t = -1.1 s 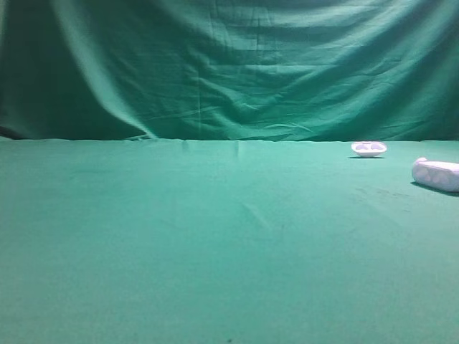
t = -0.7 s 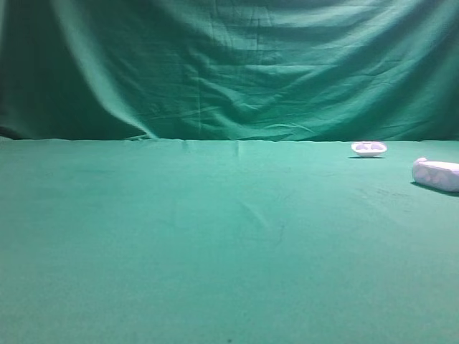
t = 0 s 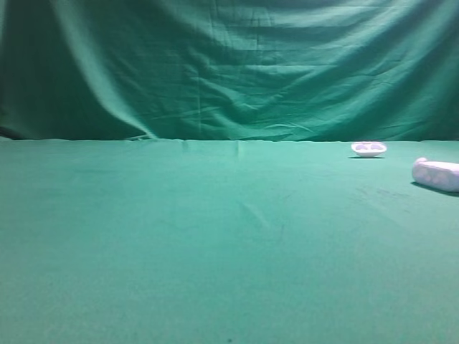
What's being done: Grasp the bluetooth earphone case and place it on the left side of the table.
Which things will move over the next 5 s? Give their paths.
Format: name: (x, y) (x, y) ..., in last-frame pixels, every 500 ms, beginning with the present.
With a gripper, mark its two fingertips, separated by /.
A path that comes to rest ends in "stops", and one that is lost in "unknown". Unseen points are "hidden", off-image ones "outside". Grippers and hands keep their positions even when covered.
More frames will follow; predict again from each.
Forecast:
white earphone case: (440, 176) (440, 176) (440, 176) (440, 176) (440, 176) (440, 176) (439, 175) (419, 154) (300, 56) (193, 105) (86, 153)
black robot gripper: outside outside outside outside outside (422, 159)/(458, 155) (418, 185)/(458, 178) (408, 164)/(445, 156) (285, 62)/(328, 60) (167, 108)/(233, 105) (50, 155)/(137, 150)

